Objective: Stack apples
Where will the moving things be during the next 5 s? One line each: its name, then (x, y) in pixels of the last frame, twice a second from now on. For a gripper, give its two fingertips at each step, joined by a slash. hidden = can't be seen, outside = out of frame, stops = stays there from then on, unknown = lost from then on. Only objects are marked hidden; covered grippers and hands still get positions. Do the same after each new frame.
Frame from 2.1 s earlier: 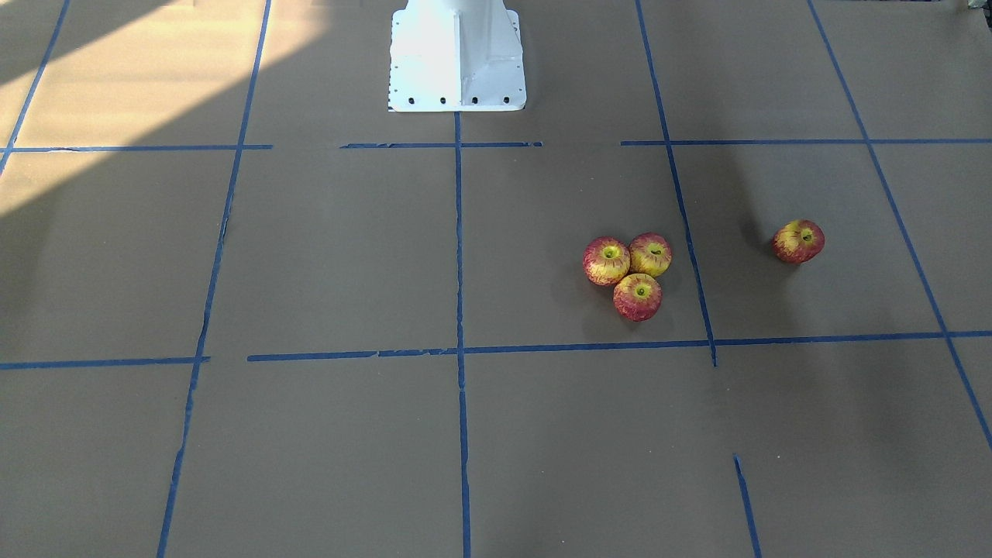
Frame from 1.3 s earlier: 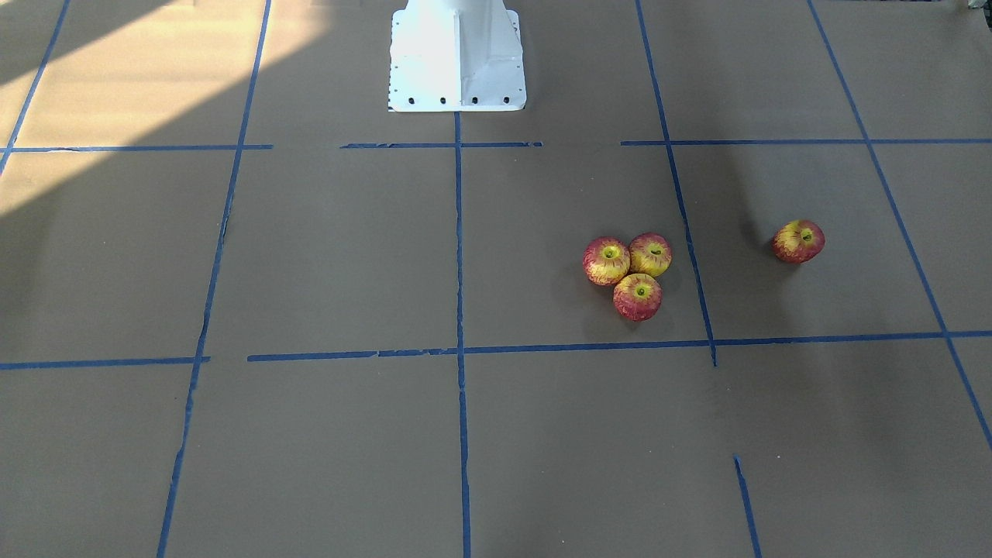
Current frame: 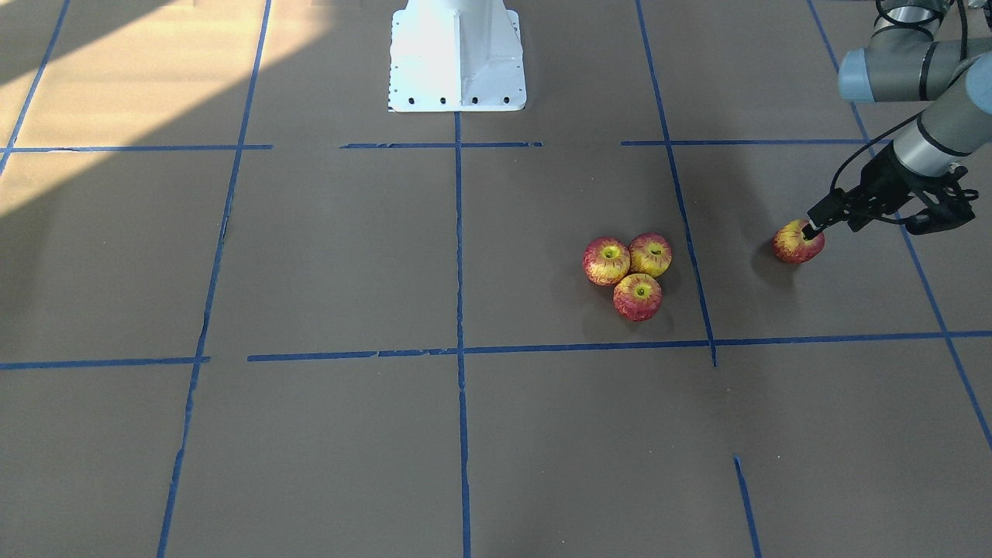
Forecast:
red-yellow apple: (798, 242) (798, 242) (798, 242) (798, 242) (787, 232) (739, 232) (664, 245) (647, 249) stops
robot's left gripper: (848, 229)/(806, 235) (833, 233)/(790, 242) (819, 239)/(776, 248) (814, 243)/(773, 251) (802, 240)/(768, 246) (746, 232)/(710, 238) (668, 247)/(630, 255) (656, 254)/(618, 262) (654, 255)/(616, 263) (654, 254)/(615, 262) (660, 249)/(611, 259)

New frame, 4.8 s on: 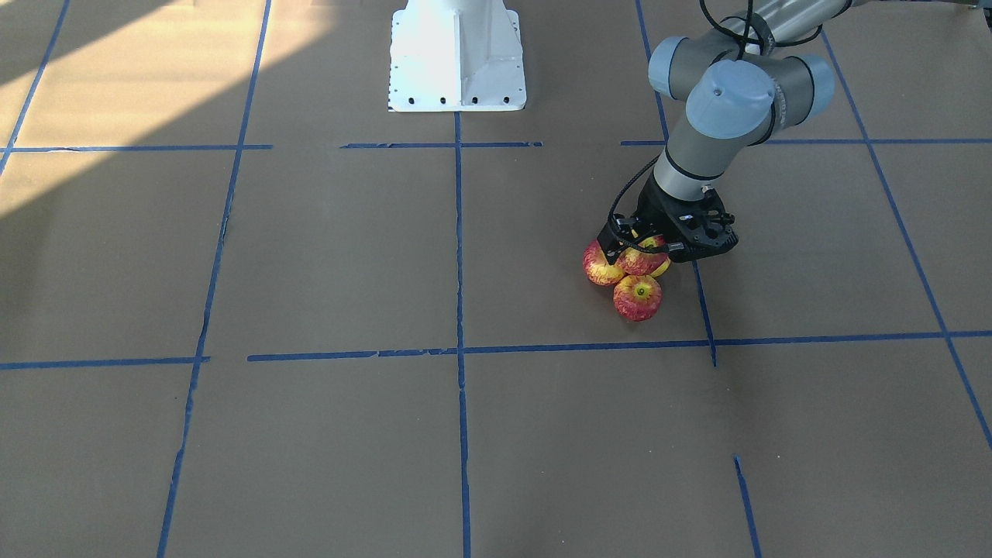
robot's left gripper: (659, 250)/(610, 260) (672, 248)/(621, 257) (772, 239)/(714, 244) (957, 207)/(890, 203) outside outside outside outside stops

